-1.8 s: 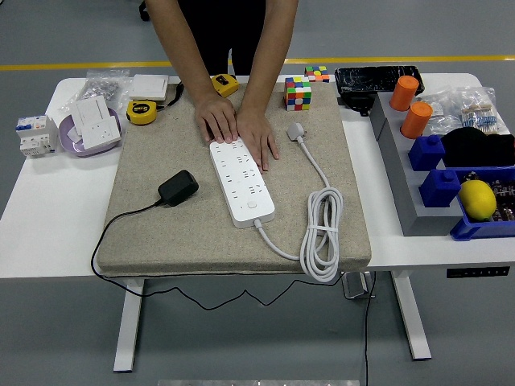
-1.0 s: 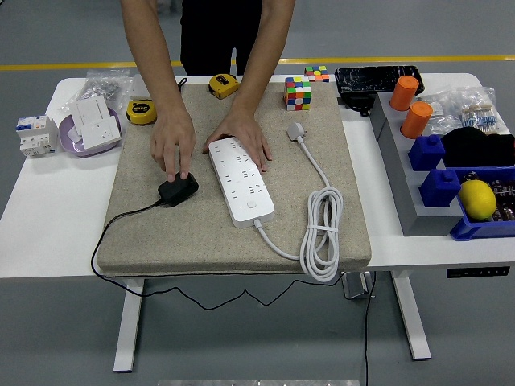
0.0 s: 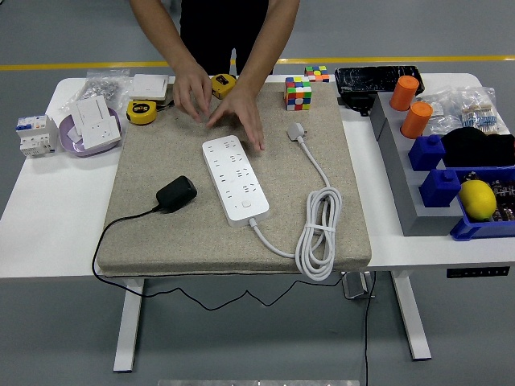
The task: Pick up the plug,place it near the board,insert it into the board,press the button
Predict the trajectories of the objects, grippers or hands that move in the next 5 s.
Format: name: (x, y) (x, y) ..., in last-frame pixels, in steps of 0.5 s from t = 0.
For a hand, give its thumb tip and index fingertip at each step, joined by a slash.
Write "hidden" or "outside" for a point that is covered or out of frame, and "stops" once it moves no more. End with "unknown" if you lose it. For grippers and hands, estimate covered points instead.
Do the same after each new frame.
black power adapter plug: (176, 195) (176, 195) (176, 195) (176, 195) (176, 195) (177, 194) (177, 194) (188, 184) (203, 167) (198, 151) (188, 134)
white and black robot hand: outside (146, 138)/(120, 97) (196, 195)/(182, 151) (203, 199)/(191, 159) (194, 206)/(183, 173) (191, 205)/(178, 179) (192, 203)/(175, 181) (202, 192)/(186, 170) (216, 177)/(201, 152) (212, 162)/(196, 135) (201, 146)/(183, 119)
human hand on the left: (208, 105)/(206, 117) (180, 50)/(178, 55) (217, 106)/(220, 124) (223, 122)/(226, 140) stops
human hand on the right: (208, 125)/(257, 150) (278, 36)/(274, 41) (220, 115)/(259, 148) (226, 136)/(253, 165) (226, 136)/(252, 165) (226, 137)/(253, 168) stops

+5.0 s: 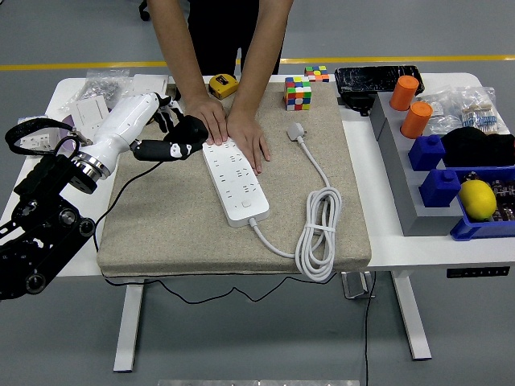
black power adapter plug: (188, 134) (186, 136) (187, 133) (191, 142) (191, 141) (192, 150) (196, 163) (197, 172) (196, 177) (195, 180) (195, 182)
white and black robot hand: (201, 146)/(183, 119) (200, 148)/(183, 121) (201, 146)/(184, 118) (204, 155)/(188, 128) (204, 154)/(188, 126) (205, 162)/(189, 135) (210, 174)/(194, 149) (212, 183)/(195, 158) (210, 186)/(194, 162) (209, 189)/(194, 165) (208, 191)/(193, 166)

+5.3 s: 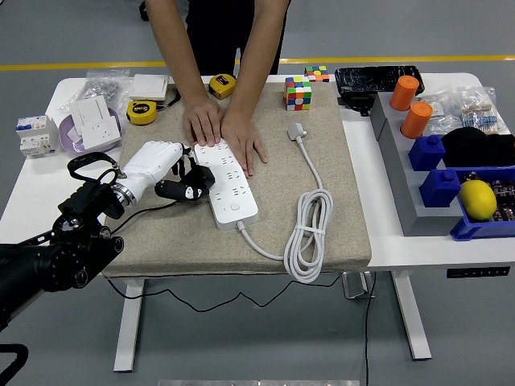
white and black robot hand: (208, 191)/(194, 166) (208, 195)/(197, 167) (211, 181)/(204, 148) (217, 140)/(202, 105) (203, 156)/(189, 134) (209, 189)/(195, 166) (220, 194)/(205, 168) (229, 197)/(216, 166) (232, 204)/(220, 170) (237, 208)/(227, 172) (239, 208)/(229, 173)

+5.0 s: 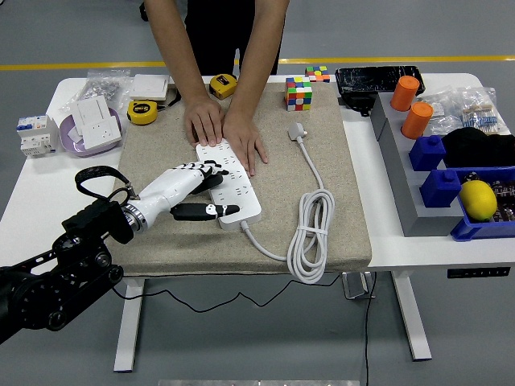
white and black robot hand: (239, 208)/(229, 173) (245, 210)/(235, 172) (246, 198)/(239, 164) (219, 180)/(216, 160) (197, 221)/(204, 199) (219, 225)/(234, 198) (223, 232)/(238, 205) (223, 230)/(239, 203) (221, 232)/(238, 205) (222, 219)/(238, 194) (231, 174)/(236, 147)

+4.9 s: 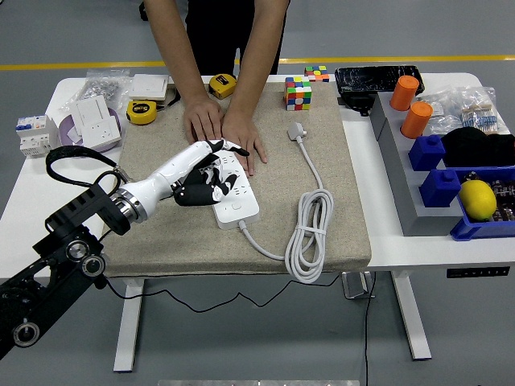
white and black robot hand: (237, 176)/(249, 154) (214, 177)/(198, 131) (213, 216)/(204, 155) (216, 227)/(229, 196) (224, 232)/(239, 201) (223, 234)/(237, 206) (223, 234)/(237, 207) (228, 224)/(242, 194) (234, 175)/(245, 141) (229, 166)/(218, 115) (220, 187)/(206, 143)

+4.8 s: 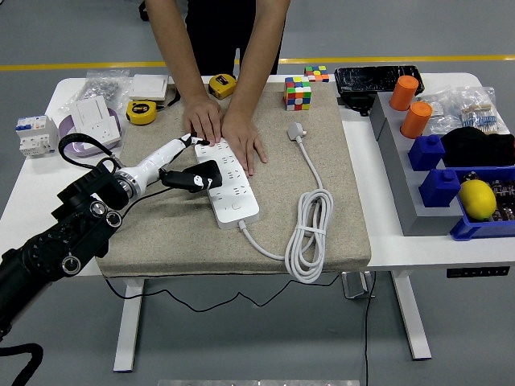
white and black robot hand: (220, 183)/(209, 143) (220, 193)/(201, 144) (212, 193)/(195, 147) (211, 190)/(195, 147) (211, 190)/(194, 148) (208, 187)/(186, 147) (210, 187)/(189, 147) (213, 188)/(194, 147) (214, 187)/(195, 148) (215, 188)/(195, 149) (218, 184)/(194, 148)

